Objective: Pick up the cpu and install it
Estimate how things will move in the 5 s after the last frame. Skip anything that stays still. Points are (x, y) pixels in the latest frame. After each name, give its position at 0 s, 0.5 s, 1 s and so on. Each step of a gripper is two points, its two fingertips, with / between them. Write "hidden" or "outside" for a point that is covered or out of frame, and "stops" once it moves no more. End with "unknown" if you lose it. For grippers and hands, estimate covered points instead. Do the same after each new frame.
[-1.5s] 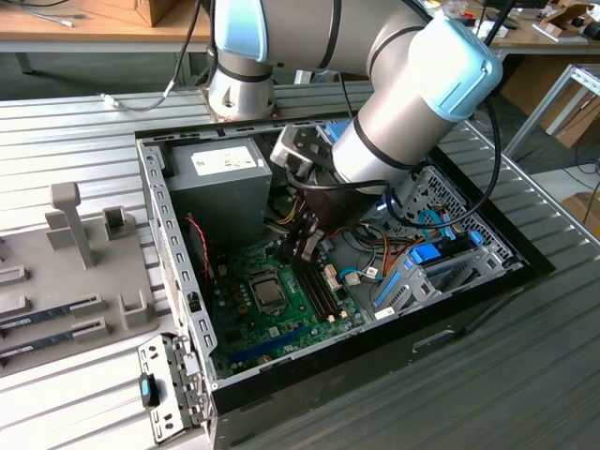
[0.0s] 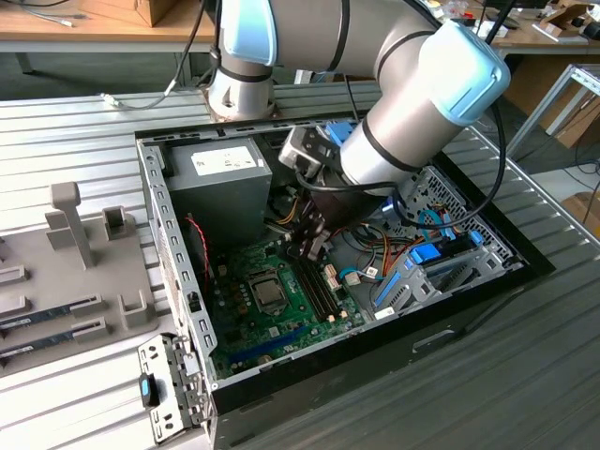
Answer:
metal CPU socket lever: (278, 261) (279, 263) (280, 264) (280, 266) (281, 270) (281, 273) (282, 276) (282, 278) (283, 281) stops
gripper: (286, 256)/(286, 256) (287, 258)/(287, 258) (289, 265)/(289, 265) (290, 271)/(290, 271) (291, 276)/(291, 276) (291, 281)/(291, 281) (292, 286)/(292, 286) (291, 291)/(291, 291) stops

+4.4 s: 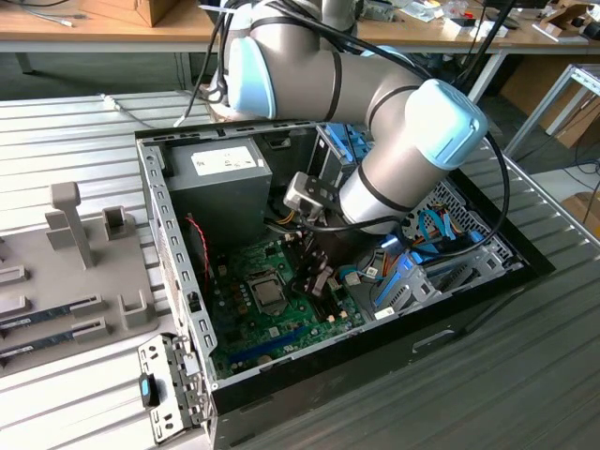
gripper: (295, 293)/(295, 293) (295, 293)/(295, 293) (295, 289)/(295, 289) (295, 289)/(295, 289) (294, 292)/(294, 292) (291, 293)/(291, 293) (290, 290)/(290, 291) (291, 288)/(291, 288) (291, 287)/(291, 287) (293, 281)/(293, 281) (297, 272)/(297, 272)

